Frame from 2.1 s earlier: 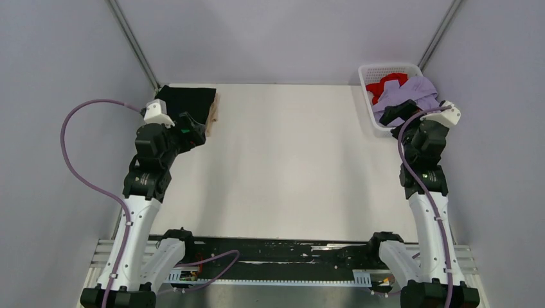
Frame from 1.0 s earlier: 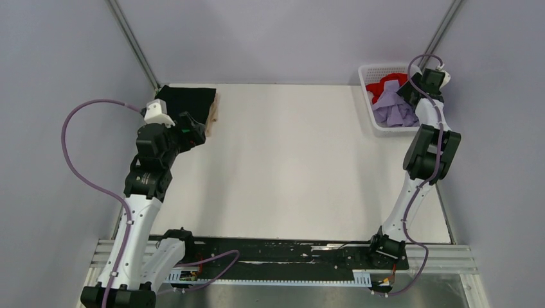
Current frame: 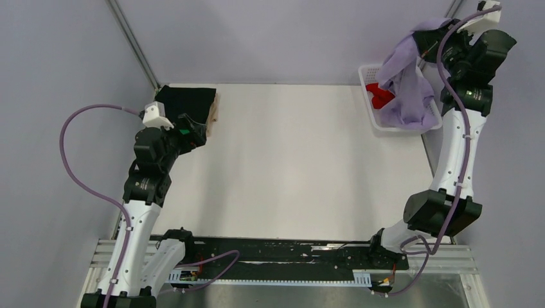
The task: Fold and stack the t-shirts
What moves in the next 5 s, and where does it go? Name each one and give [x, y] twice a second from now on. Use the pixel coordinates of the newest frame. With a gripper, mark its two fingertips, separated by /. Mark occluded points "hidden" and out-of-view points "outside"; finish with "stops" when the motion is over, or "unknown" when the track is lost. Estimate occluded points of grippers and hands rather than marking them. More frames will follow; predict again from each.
purple t-shirt: [409, 81] [330, 106] [281, 130] [290, 170] [290, 170] [290, 170] [290, 170] [290, 169] [288, 168] [279, 160] [278, 143]
robot's left gripper: [182, 133]/[204, 125] [181, 135]/[203, 126] [180, 142]/[201, 131] [204, 163]/[222, 152] [217, 158]/[234, 147] [229, 148]/[237, 142] [237, 144]/[237, 144] [237, 144]/[237, 144] [237, 144]/[237, 144] [225, 111]/[225, 111] [176, 83]/[176, 83]
robot's right gripper: [416, 33]/[417, 33] [321, 45]/[321, 45] [319, 73]/[319, 73] [361, 132]/[383, 147] [352, 142]/[373, 155] [342, 157]/[362, 169] [321, 173]/[342, 181] [322, 183]/[340, 189] [334, 174]/[335, 174] [359, 131]/[359, 132] [383, 113]/[384, 113]

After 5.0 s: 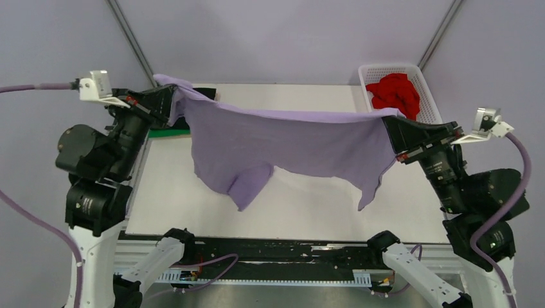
purple t-shirt: [278, 143] [281, 167] [277, 162] [288, 179] [288, 180] [288, 180] [288, 179] [288, 176] stops
robot's left gripper: [175, 82]/[175, 82] [131, 87]/[131, 87] [188, 56]/[188, 56] [234, 105]/[244, 105] [236, 95]/[256, 94] [245, 111]/[263, 105] [254, 108]/[270, 100] [272, 96]/[287, 92] [262, 90]/[280, 88] [237, 141]/[257, 138] [229, 141]/[249, 135]
robot's right gripper: [384, 113]/[384, 113] [407, 130]/[407, 129] [399, 105]/[399, 105] [355, 118]/[361, 121] [342, 105]/[366, 114] [338, 131]/[360, 140] [338, 135]/[360, 145] [339, 137]/[361, 147] [341, 133]/[362, 144] [339, 154]/[360, 165] [335, 144]/[356, 154]

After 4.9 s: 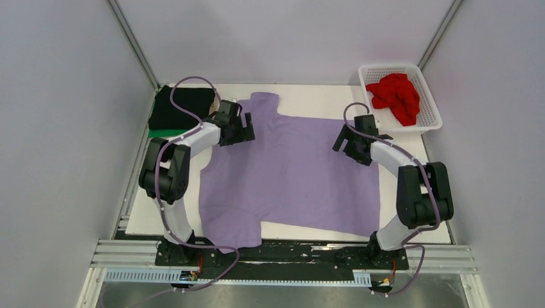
purple t-shirt: [287, 173] [286, 169] [285, 158] stops
robot's left gripper: [232, 142]/[252, 138] [225, 131]/[243, 123] [223, 122]/[240, 113] [225, 125]/[243, 117] [220, 146]/[242, 140] [212, 215]/[238, 213] [213, 235]/[230, 233] [216, 230]/[231, 228] [228, 230]/[234, 229] [227, 225]/[227, 225] [227, 225]/[227, 225]
robot's right gripper: [336, 149]/[357, 160] [336, 134]/[356, 144] [336, 120]/[355, 130] [337, 121]/[357, 130] [334, 124]/[355, 133] [346, 146]/[367, 159] [355, 155]/[375, 169] [354, 156]/[375, 170] [357, 156]/[378, 171] [363, 177]/[379, 199] [363, 202]/[373, 224]

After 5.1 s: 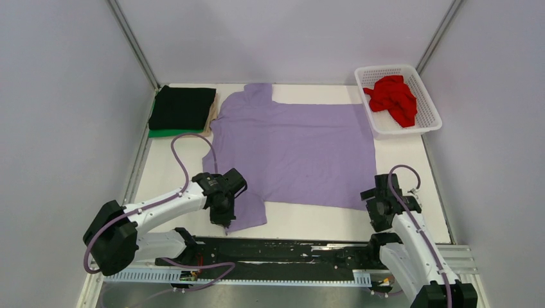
purple t-shirt: [285, 157] [285, 157] [285, 159] [286, 160] [287, 154] [288, 145] [289, 139] [288, 138] [288, 138] [288, 138] [288, 146]
robot's left gripper: [228, 226]/[228, 226] [227, 227]/[227, 227] [228, 232]/[228, 232] [234, 233]/[234, 233] [247, 188]/[247, 188] [238, 147]/[238, 147] [230, 134]/[230, 134] [232, 128]/[232, 128] [216, 117]/[235, 111] [236, 147]/[254, 142] [234, 160]/[252, 154]
robot's right gripper: [364, 201]/[373, 223] [371, 196]/[374, 206] [372, 199]/[372, 199] [370, 199]/[370, 200] [366, 187]/[367, 187] [365, 167]/[366, 167] [370, 156]/[370, 156] [372, 152]/[373, 153] [367, 136]/[384, 155] [331, 148]/[351, 160] [327, 161]/[348, 172]

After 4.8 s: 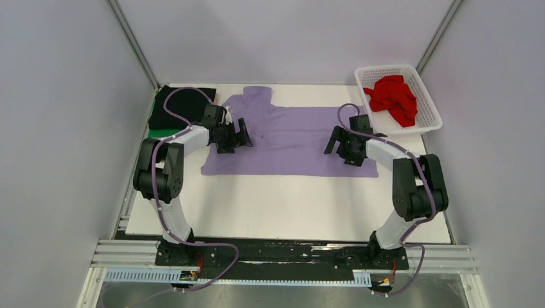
purple t-shirt: [288, 139] [288, 154] [289, 169] [290, 181] [290, 181] [290, 181] [290, 181] [290, 181] [289, 185] stops
robot's left gripper: [235, 152]/[253, 146] [232, 188]/[252, 182] [228, 203]/[247, 195] [234, 188]/[253, 181] [234, 183]/[254, 177] [211, 159]/[231, 150] [229, 155]/[249, 148] [237, 190]/[256, 183] [236, 197]/[255, 191] [235, 196]/[255, 190] [233, 134]/[255, 132]
robot's right gripper: [326, 153]/[346, 163] [332, 183]/[353, 196] [334, 206]/[357, 221] [327, 177]/[347, 191] [328, 174]/[348, 188] [332, 172]/[352, 185] [328, 178]/[350, 188] [329, 187]/[350, 198] [333, 197]/[355, 211] [335, 198]/[357, 213] [335, 166]/[358, 178]

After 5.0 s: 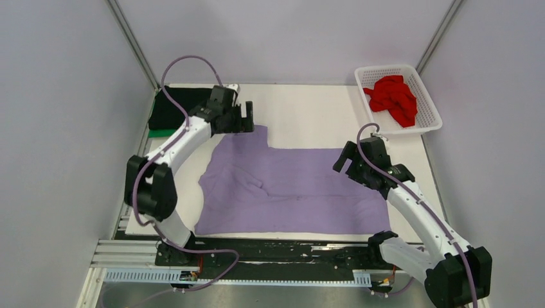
robot's left gripper: [231, 130]/[253, 129] [237, 121]/[254, 124] [241, 124]/[250, 126] [245, 127]/[247, 127] [238, 126]/[245, 127] [240, 133]/[248, 133] [253, 132]/[253, 132] [245, 117]/[245, 117] [245, 113]/[245, 113] [247, 119]/[247, 119] [247, 120]/[247, 120]
robot's right gripper: [335, 166]/[358, 178] [335, 168]/[358, 179] [335, 168]/[359, 179] [337, 168]/[361, 179] [337, 169]/[361, 179] [337, 169]/[361, 179] [338, 169]/[362, 179] [341, 169]/[366, 179] [346, 156]/[370, 167] [350, 140]/[370, 151] [353, 142]/[368, 151]

